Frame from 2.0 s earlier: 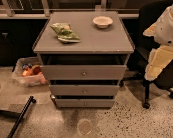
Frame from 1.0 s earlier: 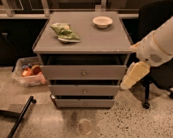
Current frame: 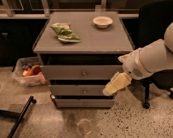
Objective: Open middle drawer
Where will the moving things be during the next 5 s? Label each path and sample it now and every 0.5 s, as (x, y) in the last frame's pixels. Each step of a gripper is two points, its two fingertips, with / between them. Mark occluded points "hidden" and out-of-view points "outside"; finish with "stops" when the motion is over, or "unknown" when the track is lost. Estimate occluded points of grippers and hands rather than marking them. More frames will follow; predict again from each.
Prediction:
robot gripper: (105, 93)/(118, 58) (94, 97)/(108, 66) (81, 103)/(96, 78) (76, 102)/(93, 81) (73, 100)/(92, 81) (73, 99)/(92, 82) (75, 96)/(91, 85) (81, 91)/(90, 86) (87, 88)/(91, 86) (89, 85)/(91, 84) (89, 83)/(92, 83)

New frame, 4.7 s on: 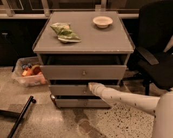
gray drawer with metal knob: (84, 88) (84, 88) (84, 88) (84, 88) (84, 89) (84, 90) (84, 90) (84, 91) (84, 92) (84, 93) (84, 94)
robot gripper: (89, 84)/(92, 84) (90, 83)/(92, 82) (90, 82)/(92, 82) (90, 83)/(92, 82) (90, 84)/(92, 83) (89, 85)/(92, 84) (89, 86)/(92, 85) (89, 88)/(92, 87) (89, 90)/(92, 89) (90, 91)/(92, 90) (90, 93)/(92, 91)

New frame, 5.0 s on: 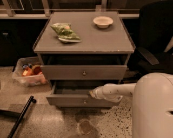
gray drawer with metal knob: (84, 94) (84, 95) (84, 96) (84, 99) (84, 99) stops
robot gripper: (90, 93)/(92, 91) (90, 95)/(92, 93) (89, 97)/(92, 95) (86, 104)/(95, 95) (86, 108)/(97, 95) (89, 107)/(98, 96) (92, 101)/(98, 95) (94, 97)/(98, 95) (93, 101)/(96, 97) (92, 104)/(96, 100) (93, 105)/(96, 101)

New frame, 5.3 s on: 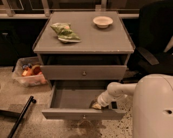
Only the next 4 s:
gray drawer with metal knob: (84, 101) (84, 103) (84, 103) (84, 104) (84, 104) (84, 104) stops
robot gripper: (92, 107)/(96, 101) (92, 111)/(99, 96) (92, 112)/(99, 95) (92, 112)/(99, 95) (92, 113)/(100, 95) (91, 114)/(99, 96) (91, 115)/(99, 97) (90, 115)/(100, 97) (89, 112)/(103, 94)

